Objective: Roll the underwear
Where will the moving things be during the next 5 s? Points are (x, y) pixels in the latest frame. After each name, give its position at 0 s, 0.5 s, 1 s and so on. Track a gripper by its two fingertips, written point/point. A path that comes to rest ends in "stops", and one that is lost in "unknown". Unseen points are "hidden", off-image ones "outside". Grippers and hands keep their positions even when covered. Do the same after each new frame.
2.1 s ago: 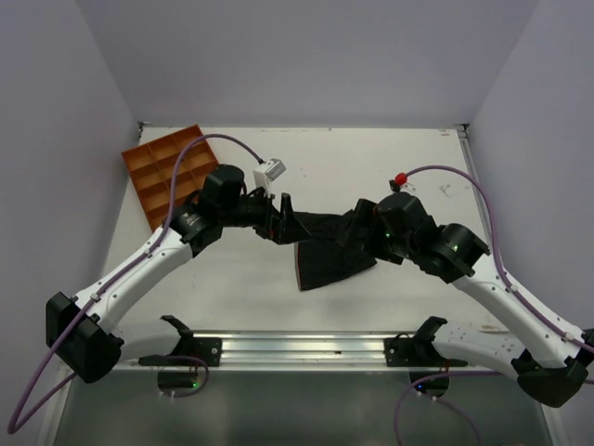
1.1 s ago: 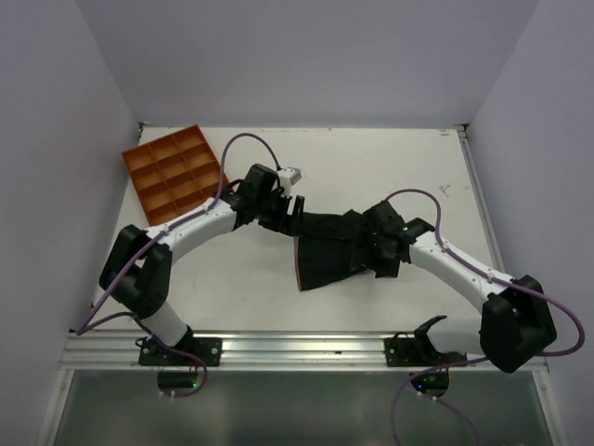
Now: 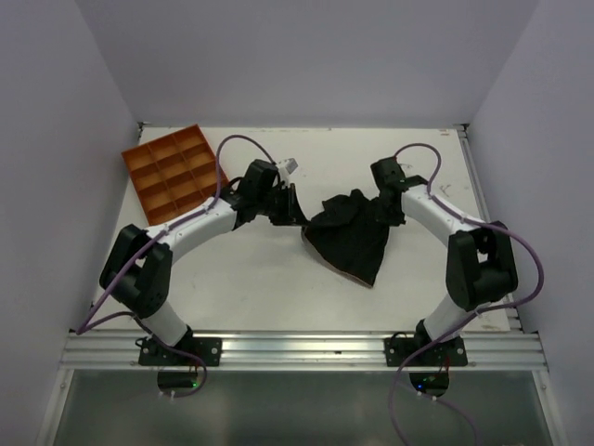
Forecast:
black underwear with orange trim: (351, 235) (346, 236) (346, 236) (348, 237) (350, 230) (343, 223) (339, 212) (344, 196) (337, 236) (331, 246) (330, 247)
robot's left gripper: (307, 223)/(307, 223) (296, 215)/(310, 220) (305, 243)/(316, 252) (301, 252)/(311, 262) (306, 255)/(306, 255) (284, 201)/(284, 201) (288, 183)/(288, 183) (293, 148)/(293, 148) (282, 267)/(282, 267) (266, 253)/(276, 251) (275, 248)/(284, 247)
robot's right gripper: (386, 224)/(389, 225) (367, 258)/(385, 263) (366, 279)/(381, 286) (364, 279)/(379, 285) (374, 280)/(374, 280) (389, 240)/(389, 240) (391, 217)/(391, 217) (391, 167)/(391, 167) (381, 285)/(381, 285) (375, 275)/(387, 280) (376, 250)/(387, 254)

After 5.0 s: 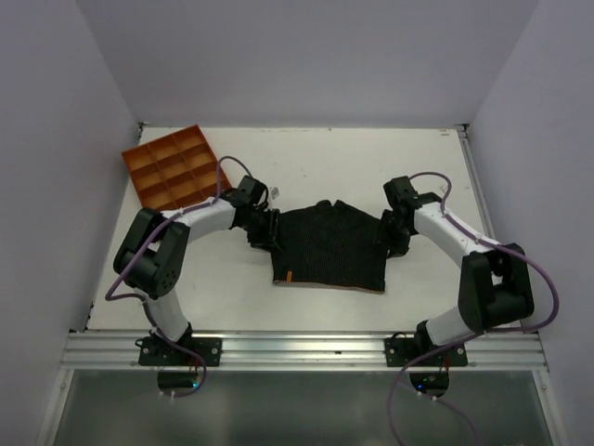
black underwear with orange trim: (330, 247) (333, 241) (337, 231) (337, 230) (337, 230) (338, 232) (342, 234) (349, 241) (370, 258) (369, 261) (360, 256)
robot's left gripper: (274, 249)/(283, 248) (287, 220)/(297, 220) (283, 202)/(296, 204) (334, 248)/(346, 256) (351, 271)/(362, 280) (353, 278)/(364, 286) (358, 282)/(359, 282) (362, 289)/(362, 289) (375, 308)/(375, 308) (357, 293)/(357, 293) (331, 271)/(331, 271)
robot's right gripper: (376, 251)/(388, 255) (381, 251)/(391, 255) (389, 242)/(400, 248) (401, 235)/(410, 242) (398, 242)/(407, 248) (398, 241)/(408, 247) (398, 240)/(404, 245) (414, 249)/(414, 249) (440, 258)/(440, 258) (412, 239)/(412, 239) (389, 217)/(389, 217)

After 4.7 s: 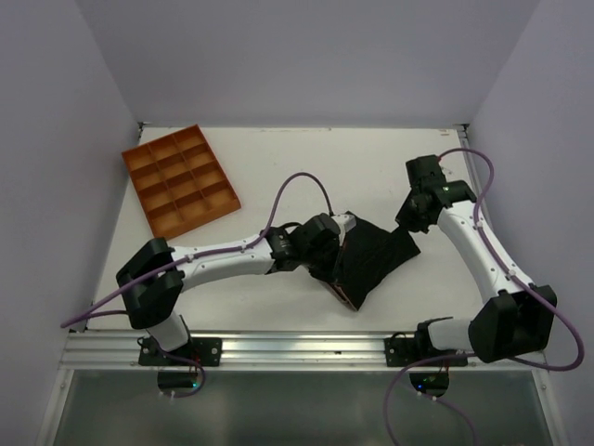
black underwear with orange trim: (364, 258) (357, 253) (352, 249) (348, 244) (347, 243) (347, 244) (347, 245) (345, 245) (343, 246) (344, 251) (342, 253)
robot's left gripper: (344, 281)/(344, 281) (320, 260)/(321, 260) (307, 257)/(307, 257) (297, 240)/(310, 244) (290, 236)/(304, 241) (294, 250)/(301, 253) (286, 266)/(298, 269) (311, 228)/(320, 230) (303, 255)/(310, 257) (303, 264)/(311, 267) (302, 267)/(310, 270)
robot's right gripper: (403, 226)/(403, 226) (379, 210)/(379, 210) (363, 211)/(363, 211) (352, 200)/(353, 201) (347, 195)/(355, 198) (355, 210)/(364, 212) (360, 246)/(369, 248) (363, 231)/(372, 234) (380, 232)/(388, 236) (388, 236)/(397, 238) (345, 206)/(355, 208)

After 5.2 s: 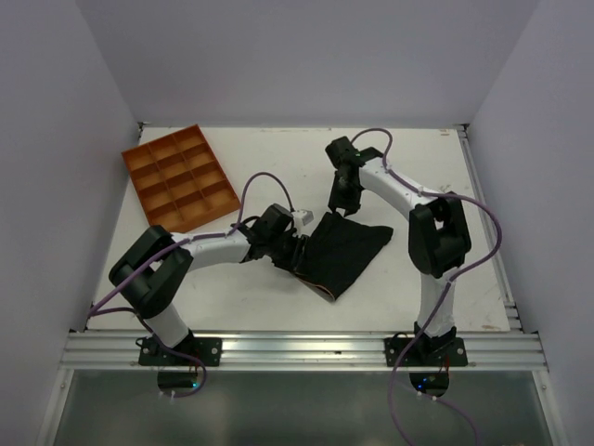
black underwear with orange trim: (341, 254) (341, 254) (339, 253) (334, 252) (329, 252) (329, 252) (329, 252) (328, 255) stops
robot's left gripper: (300, 269)/(309, 272) (299, 269)/(307, 272) (298, 268)/(307, 271) (295, 268)/(305, 272) (301, 246)/(314, 250) (304, 222)/(316, 226) (314, 228)/(322, 231) (307, 232)/(314, 234) (305, 235)/(313, 237) (301, 237)/(309, 239) (298, 223)/(313, 224)
robot's right gripper: (336, 212)/(345, 214) (330, 215)/(339, 217) (332, 215)/(332, 215) (320, 214)/(323, 215) (319, 204)/(328, 205) (333, 247)/(338, 249) (316, 278)/(321, 279) (321, 291)/(326, 292) (329, 290)/(334, 291) (338, 302)/(342, 302) (351, 299)/(358, 299)

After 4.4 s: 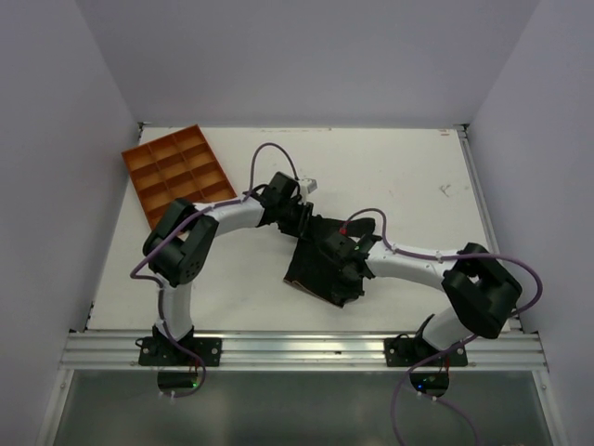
black underwear with orange trim: (328, 257) (328, 258) (329, 259) (329, 259) (329, 259) (331, 262) (334, 269) (341, 273) (348, 258) (343, 254) (342, 254)
robot's left gripper: (303, 236)/(311, 238) (295, 230)/(309, 232) (302, 226)/(315, 229) (293, 228)/(306, 231) (297, 230)/(304, 231) (305, 236)/(305, 236) (305, 247)/(305, 247) (306, 256)/(306, 256) (310, 248)/(310, 248) stops
robot's right gripper: (336, 301)/(341, 301) (352, 301)/(358, 301) (340, 287)/(348, 288) (329, 284)/(337, 285) (330, 287)/(338, 288) (343, 286)/(351, 288) (363, 250)/(373, 253) (359, 238)/(367, 240) (351, 215)/(359, 217) (338, 273)/(352, 269) (327, 287)/(340, 280)

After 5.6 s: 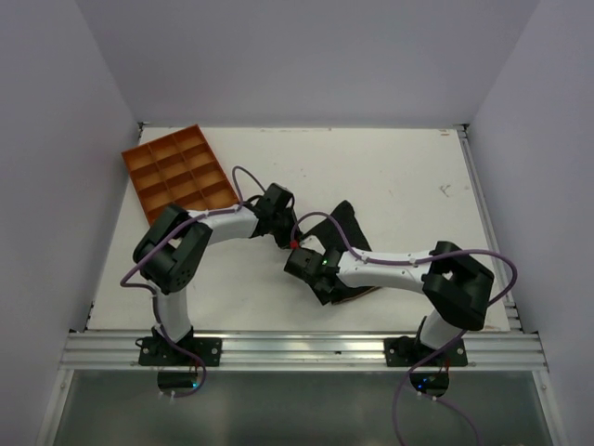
black underwear with orange trim: (342, 254) (335, 256) (325, 264) (320, 272) (319, 273) (317, 274) (296, 281) (291, 281) (292, 281) (293, 280) (299, 277)
robot's left gripper: (307, 245)/(307, 245) (301, 247)/(301, 247) (279, 237)/(284, 235) (309, 228)/(309, 228) (332, 249)/(332, 249) (317, 262)/(317, 262) (288, 267)/(288, 267) (309, 243)/(309, 243) (312, 269)/(312, 269) stops
robot's right gripper: (329, 296)/(340, 288) (335, 296)/(335, 296) (327, 306)/(327, 306) (325, 316)/(325, 316) (327, 316)/(327, 316) (327, 316)/(327, 316) (312, 319)/(312, 319) (304, 318)/(304, 317) (307, 318)/(307, 318) (317, 304)/(317, 304) (328, 286)/(328, 286)

